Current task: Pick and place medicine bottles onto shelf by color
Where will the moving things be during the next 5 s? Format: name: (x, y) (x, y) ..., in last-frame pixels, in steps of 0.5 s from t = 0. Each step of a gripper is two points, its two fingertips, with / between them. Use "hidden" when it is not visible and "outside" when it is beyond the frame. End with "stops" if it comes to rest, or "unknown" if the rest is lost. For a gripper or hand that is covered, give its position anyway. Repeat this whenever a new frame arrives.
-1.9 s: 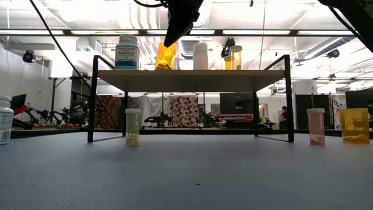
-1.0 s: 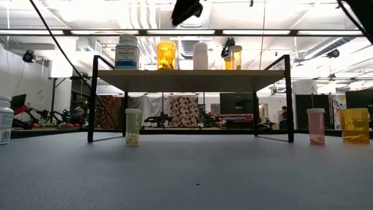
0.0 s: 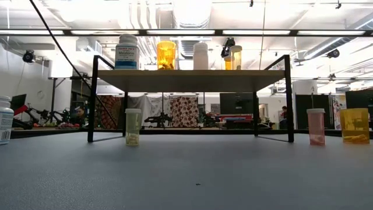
robot's left gripper: outside outside outside (128, 5)/outside (115, 35)/(111, 15) (116, 53)/(117, 31) (110, 87)/(112, 76) (115, 109)/(122, 106) (125, 117)/(139, 121) (127, 116)/(140, 119) (132, 116)/(141, 117)
robot's right gripper: outside outside outside outside outside/(236, 0) (243, 6)/(240, 9) (248, 11)/(244, 14) stops

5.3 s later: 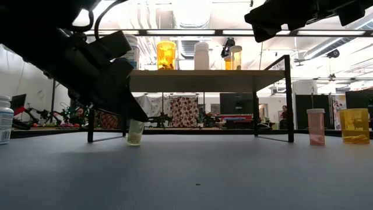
pale green pill bottle with white cap: (136, 127) (139, 126) (143, 122) (160, 102) (187, 57) (213, 12) hidden hidden hidden hidden hidden
robot's left gripper: (137, 115)/(144, 116) (138, 116)/(143, 116) (142, 111)/(146, 111) (157, 92)/(160, 91) (177, 54)/(181, 51) outside outside outside outside stops
robot's right gripper: (249, 14)/(245, 17) (250, 17)/(246, 20) (251, 20)/(247, 22) (258, 25)/(254, 28) (256, 6)/(249, 13) outside/(244, 9) outside outside outside outside outside

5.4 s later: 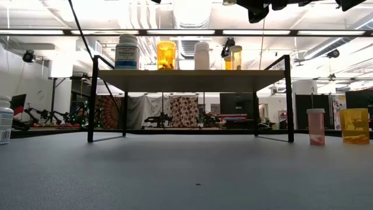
pale green pill bottle with white cap: (230, 0) (239, 2) (232, 4) (229, 6) (229, 7) (227, 7) (221, 18) (217, 28) (215, 37) (219, 26) (220, 27)
robot's left gripper: outside outside (224, 7)/outside (218, 1)/outside outside outside outside (213, 24)/(216, 21) (212, 33)/(216, 31) (216, 21)/(220, 18) (217, 22)/(221, 19)
robot's right gripper: outside outside/(234, 5) (228, 1)/(225, 7) (227, 15)/(224, 20) (224, 5)/(221, 11) (222, 5)/(219, 12) (222, 3)/(218, 12) (229, 15)/(224, 25) (222, 14)/(219, 23) (221, 13)/(218, 22) (219, 9)/(216, 18)

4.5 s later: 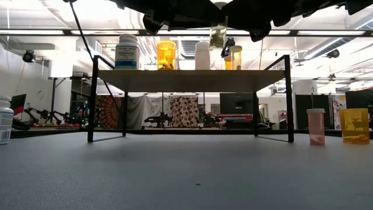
pale green pill bottle with white cap: (219, 26) (220, 27) (221, 27) (222, 26) (226, 23) hidden (203, 28) (217, 53) (224, 56) (232, 61) (232, 65)
robot's left gripper: (216, 21)/(220, 18) (217, 22)/(221, 19) (217, 21)/(222, 18) (215, 23)/(223, 17) (193, 14)/(197, 11) outside outside outside stops
robot's right gripper: (221, 13)/(218, 22) (219, 9)/(216, 18) (218, 11)/(217, 16) (218, 11)/(217, 17) outside/(223, 4) outside (201, 22)/(204, 26) (215, 48)/(219, 50) (219, 48)/(222, 50) (226, 55)/(229, 58) (224, 64)/(227, 66)

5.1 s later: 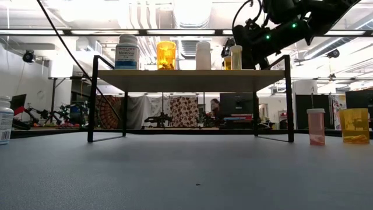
robot's right gripper: (224, 63)/(227, 66) (223, 64)/(227, 68) (223, 63)/(228, 68) (228, 51)/(233, 56) (235, 69)/(235, 69) (233, 68)/(233, 68) (232, 68)/(232, 68) (231, 68)/(231, 68) (230, 67)/(230, 67) (232, 53)/(232, 53) (234, 15)/(234, 15)

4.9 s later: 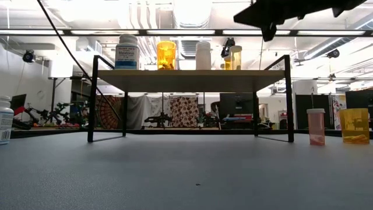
white bottle with blue label: (2, 120) (2, 120) (2, 120) (2, 120) (2, 120) (2, 120) (4, 120) hidden hidden (155, 3) (148, 28)
robot's left gripper: outside outside outside outside outside outside outside outside outside outside (139, 36)/(139, 34)
robot's right gripper: (233, 20)/(233, 20) (237, 14)/(237, 14) (236, 27)/(236, 27) (236, 27)/(236, 27) (236, 27)/(236, 27) (236, 27)/(236, 27) (237, 31)/(237, 31) (239, 35)/(239, 35) stops

